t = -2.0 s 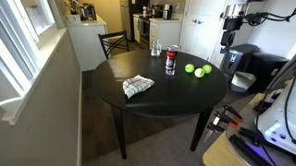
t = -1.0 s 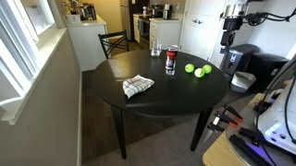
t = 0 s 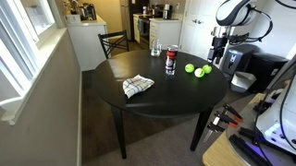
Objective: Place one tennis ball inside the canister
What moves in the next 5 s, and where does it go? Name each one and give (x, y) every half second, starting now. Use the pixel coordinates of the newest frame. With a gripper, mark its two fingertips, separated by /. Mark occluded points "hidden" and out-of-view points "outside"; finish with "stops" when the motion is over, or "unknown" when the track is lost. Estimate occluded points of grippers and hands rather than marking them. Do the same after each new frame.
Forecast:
gripper: (217, 64)/(211, 66) (215, 68)/(207, 71) (212, 71)/(203, 74) (204, 67)/(196, 70) (201, 69)/(194, 72) (205, 70)/(197, 73) (206, 70)/(198, 73) (205, 72)/(197, 75) (204, 70)/(196, 73) (202, 71)/(194, 74) (200, 73)/(195, 75)

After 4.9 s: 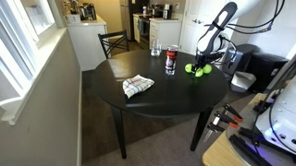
green tennis ball: (198, 72) (198, 72) (198, 63) (197, 49) (192, 42) (188, 35) (186, 34) (185, 34) (182, 34) (176, 36) (170, 39)
gripper: (200, 72)/(194, 75) (200, 72)/(194, 75) (199, 63)/(194, 65) (199, 49)/(194, 51) (191, 42)/(186, 45) (187, 32)/(182, 36) (187, 32)/(182, 36) (186, 32)/(181, 36) (182, 32)/(177, 36) (176, 34)/(171, 37) (171, 36)/(166, 39)

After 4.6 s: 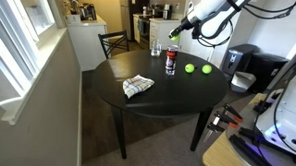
green tennis ball: (174, 36) (169, 40) (168, 41) (167, 41) (169, 40) (171, 41) (173, 41) (173, 50) (172, 65) (175, 70) (177, 73)
clear canister with red and black label: (171, 60) (171, 60) (171, 60) (171, 60) (171, 60) (171, 60) (171, 60) (171, 61) (173, 61) (176, 62) (178, 63)
gripper: (175, 34)/(170, 37) (170, 38)/(165, 41) (168, 40)/(162, 43) (168, 38)/(162, 41) (171, 39)/(165, 42) (178, 37)/(172, 40) (176, 38)/(171, 41) (175, 41)/(169, 44) stops

